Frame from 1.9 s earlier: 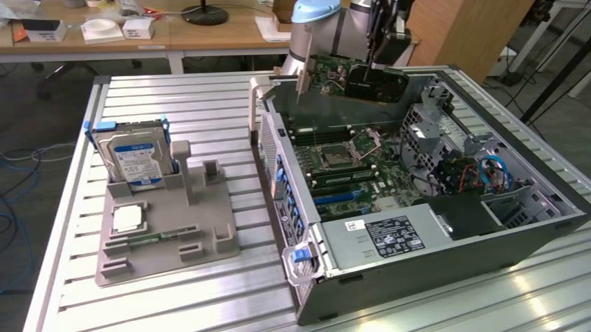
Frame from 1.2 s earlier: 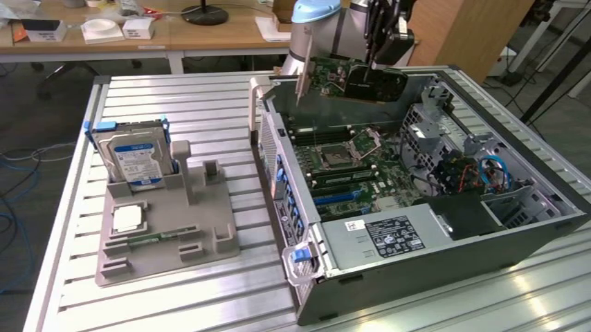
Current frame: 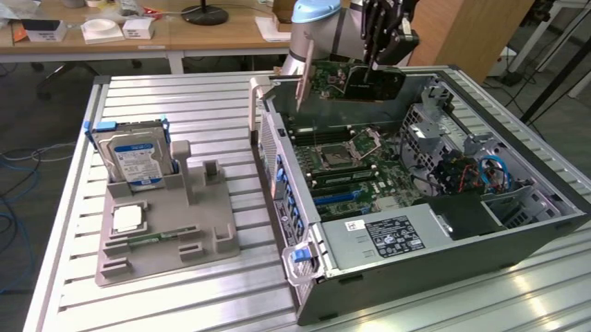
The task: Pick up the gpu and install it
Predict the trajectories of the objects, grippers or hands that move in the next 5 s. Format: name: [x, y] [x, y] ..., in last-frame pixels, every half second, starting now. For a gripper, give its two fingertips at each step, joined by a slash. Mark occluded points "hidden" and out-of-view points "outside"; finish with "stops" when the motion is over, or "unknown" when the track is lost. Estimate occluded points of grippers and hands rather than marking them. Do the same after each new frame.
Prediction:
green and black graphics card: [351, 80] [351, 81] [351, 81] [351, 82] [351, 82] [351, 82] [352, 85] [353, 88] [354, 91] stops

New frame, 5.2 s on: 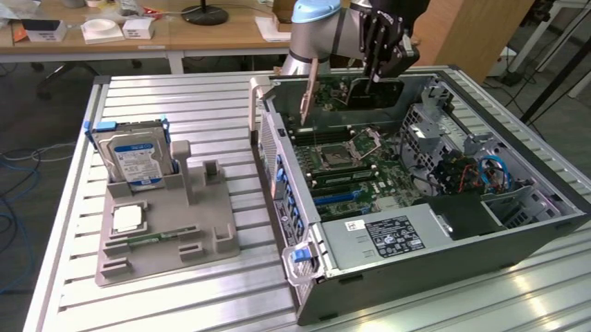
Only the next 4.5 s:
green and black graphics card: [353, 94] [352, 96] [352, 97] [351, 99] [351, 101] [350, 103] [349, 104] [348, 106] stops
gripper: [367, 86]/[371, 92] [366, 88]/[370, 94] [365, 90]/[369, 96] [365, 92]/[369, 98] [364, 94]/[368, 100] [364, 96]/[367, 102] [363, 98]/[367, 104] [362, 99]/[366, 105] stops

